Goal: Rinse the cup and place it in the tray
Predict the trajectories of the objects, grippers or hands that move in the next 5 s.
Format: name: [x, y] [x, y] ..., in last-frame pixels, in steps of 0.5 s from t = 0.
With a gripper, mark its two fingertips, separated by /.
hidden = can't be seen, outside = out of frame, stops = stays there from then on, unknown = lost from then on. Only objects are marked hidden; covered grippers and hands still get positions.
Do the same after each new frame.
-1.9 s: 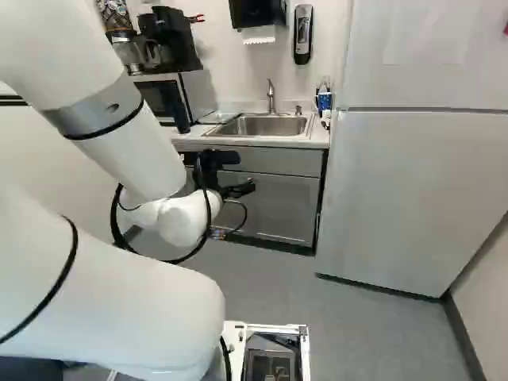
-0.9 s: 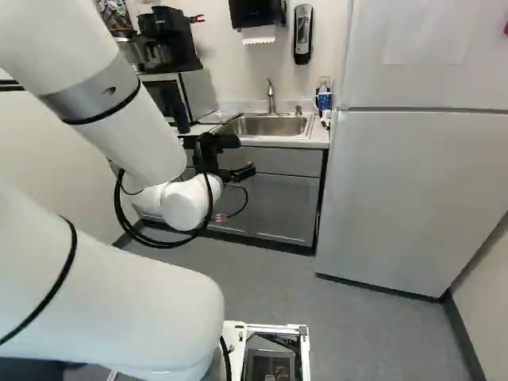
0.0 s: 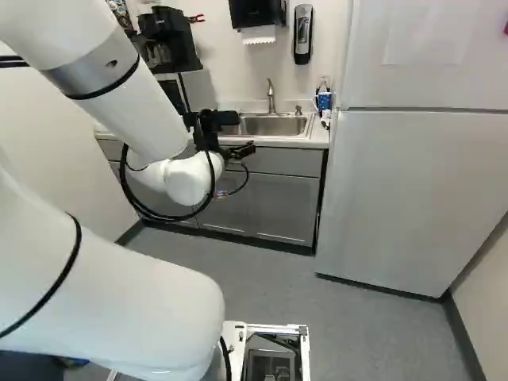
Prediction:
black robot gripper: [205, 144]/[252, 146] [204, 133]/[252, 136] [203, 126]/[252, 128] [203, 120]/[252, 121] [202, 113]/[252, 114] [201, 105]/[252, 106] [200, 96]/[252, 97] [200, 88]/[252, 89] [199, 81]/[251, 81] [198, 73]/[251, 74] [198, 69]/[251, 70]

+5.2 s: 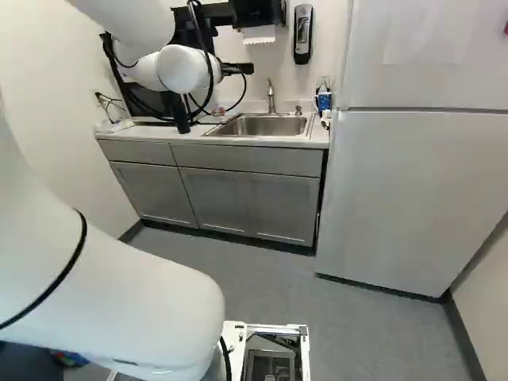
metal faucet lever: [270, 83] [270, 83] [269, 83] [268, 84] [265, 84] [263, 85] [263, 86] [269, 87] [279, 87] [286, 88] [290, 89]

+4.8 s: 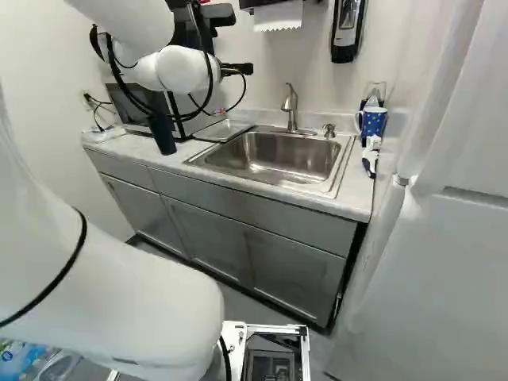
black robot gripper: [198, 68]/[251, 69] [198, 68]/[251, 69] [199, 69]/[251, 69] [202, 73]/[253, 73] [209, 79]/[256, 80] [220, 84]/[264, 84] [233, 87]/[273, 86] [245, 90]/[282, 89] [249, 90]/[285, 89] stops

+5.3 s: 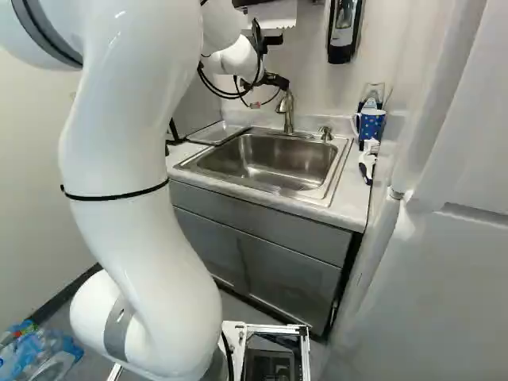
black robot gripper: [251, 89]/[286, 88] [251, 88]/[286, 87] [253, 86]/[287, 85] [254, 85]/[287, 84] [254, 84]/[287, 84] [255, 84]/[288, 84] [256, 86]/[291, 85] [259, 89]/[295, 89] [261, 94]/[299, 96] [258, 108]/[298, 111] [252, 121]/[294, 127]

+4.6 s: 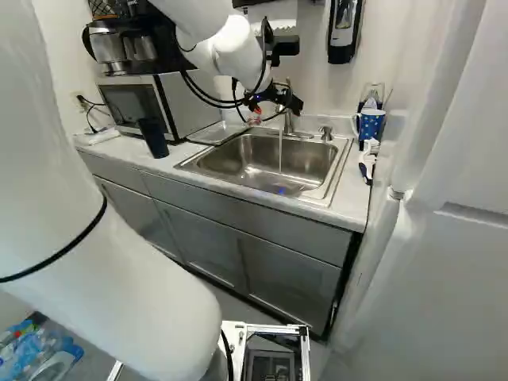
black robot gripper: [257, 111]/[298, 114] [251, 124]/[294, 130] [244, 127]/[287, 134] [237, 129]/[281, 137] [223, 129]/[268, 135] [209, 128]/[254, 134] [196, 128]/[242, 133] [184, 130]/[229, 133] [172, 131]/[216, 133] [160, 133]/[203, 132] [148, 135]/[191, 132]

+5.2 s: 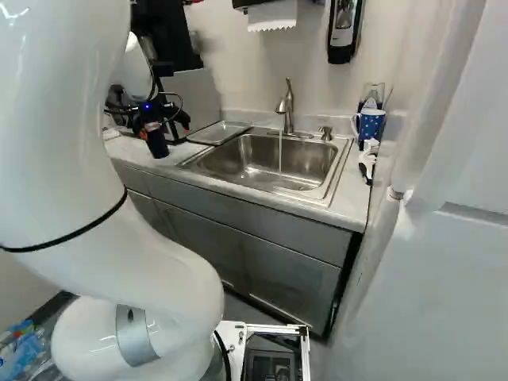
black robot gripper: [144, 136]/[187, 132] [134, 138]/[177, 134] [131, 141]/[174, 137] [130, 142]/[172, 138] [129, 141]/[170, 137] [131, 140]/[170, 137] [134, 141]/[172, 138] [137, 141]/[174, 139] [140, 141]/[176, 139] [143, 141]/[177, 140] [145, 141]/[174, 139]

